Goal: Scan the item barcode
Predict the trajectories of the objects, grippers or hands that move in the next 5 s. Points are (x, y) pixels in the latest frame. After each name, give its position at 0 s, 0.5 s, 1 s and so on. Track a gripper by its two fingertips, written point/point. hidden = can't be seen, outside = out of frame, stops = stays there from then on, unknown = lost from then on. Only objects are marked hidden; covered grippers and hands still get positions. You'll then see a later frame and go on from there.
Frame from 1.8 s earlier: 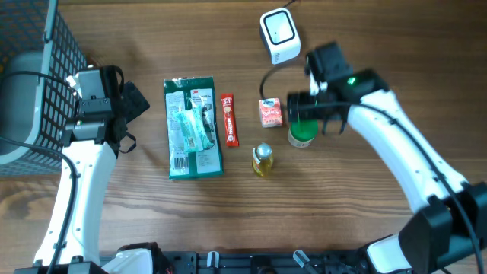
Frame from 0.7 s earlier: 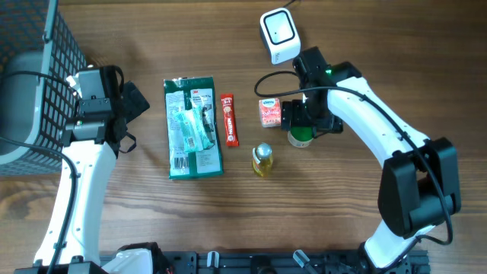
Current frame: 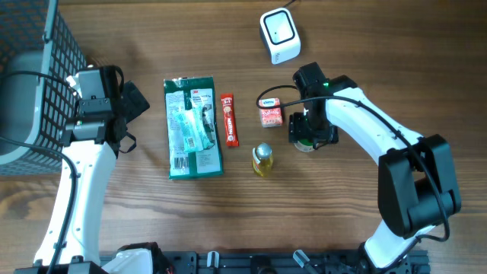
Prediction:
white jar with green lid: (306, 138) (306, 138) (306, 138) (306, 138) (307, 138) (308, 141) (295, 150) (297, 152) (321, 108) (335, 81) hidden
robot's right gripper: (294, 139)/(320, 140) (289, 136)/(321, 135) (291, 140)/(320, 140) (292, 142)/(321, 142) (295, 140)/(317, 141) (293, 138)/(315, 144) (280, 142)/(297, 157) (282, 144)/(299, 161) (309, 130)/(333, 135) (329, 71)/(358, 70) (299, 9)/(325, 4)

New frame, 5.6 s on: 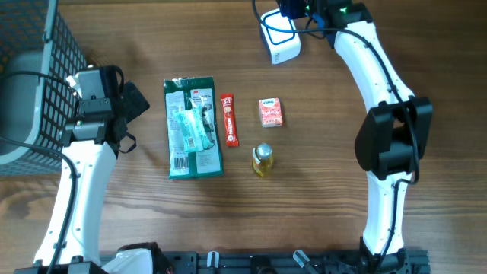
white jar with green lid: hidden hidden (278, 7) (291, 13) (359, 32) (414, 54) (419, 90) (424, 126) (428, 131) stops
robot's right gripper: outside (271, 5)/(291, 1) (270, 8)/(290, 4) (269, 11)/(289, 7) outside (412, 64)/(435, 77) (415, 120)/(433, 137) (409, 122)/(435, 147) (424, 81)/(448, 99) (297, 93)/(323, 93) (243, 137)/(273, 128)

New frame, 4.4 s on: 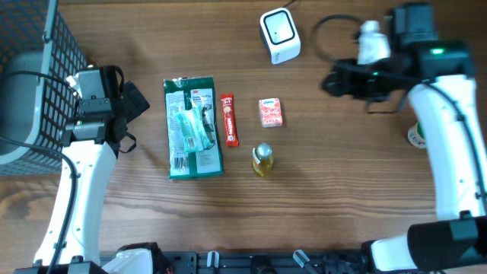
small bottle of yellow liquid: (263, 160) (263, 160) (263, 160) (264, 160) (265, 161) (265, 162) (276, 153) (289, 142) (303, 132) (305, 136) (305, 140)
robot's right gripper: (322, 86)/(346, 90) (245, 130)/(276, 121) (246, 145)/(272, 138) (253, 150)/(270, 146) (251, 154)/(271, 149) (252, 157)/(273, 151) (259, 157)/(272, 153) (293, 133)/(306, 132) (302, 124)/(315, 123) (299, 133)/(317, 131) (289, 127)/(327, 123)

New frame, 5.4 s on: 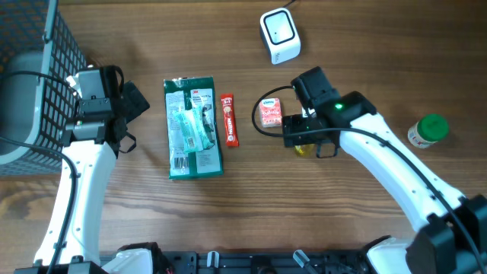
small bottle of yellow liquid: (305, 140) (305, 140) (305, 140) (305, 140) (305, 141) (306, 119) (286, 150) (282, 145) (284, 145) (295, 141) (336, 85)
robot's right gripper: (289, 135)/(322, 130) (290, 136)/(317, 132) (285, 135)/(322, 130) (294, 138)/(315, 134) (297, 138)/(312, 136) (309, 117)/(324, 117) (301, 144)/(305, 140) (299, 137)/(301, 133) (299, 138)/(303, 135) (307, 132)/(316, 130) (339, 80)/(356, 80)

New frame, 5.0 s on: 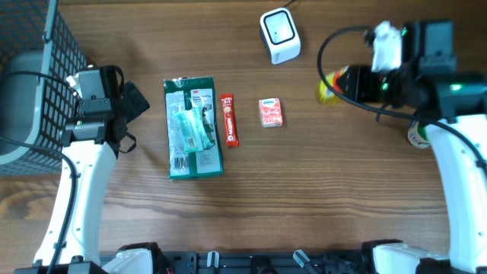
small bottle of yellow liquid: (336, 85) hidden hidden (291, 8) (289, 14) (291, 17) hidden (411, 77) (414, 88) (415, 92) (415, 92)
robot's right gripper: (339, 80)/(356, 80) (302, 36)/(320, 27) (275, 21)/(287, 9) (275, 12)/(286, 1) (275, 20)/(285, 9) (279, 22)/(291, 14) (357, 22)/(378, 18) (415, 73)/(432, 79) (407, 82)/(422, 87) (402, 81)/(433, 91) (409, 71)/(444, 82)

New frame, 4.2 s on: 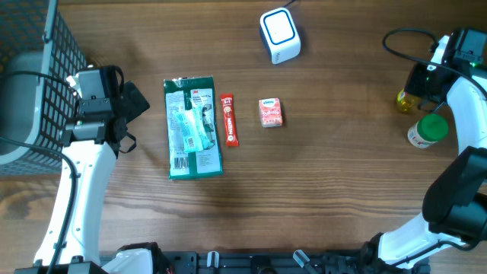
small pink tissue pack: (270, 113) (270, 113) (270, 113) (270, 113) (270, 113) (270, 115) (269, 119) (269, 119) (263, 124) (248, 141) (245, 145)
robot's right gripper: (409, 84)/(424, 89) (402, 81)/(435, 92) (393, 56)/(428, 63) (278, 94)/(298, 89) (258, 116)/(277, 113) (250, 128)/(269, 125) (254, 98)/(276, 94) (265, 100)/(291, 98) (258, 112)/(282, 111) (243, 143)/(261, 144) (237, 130)/(255, 124)

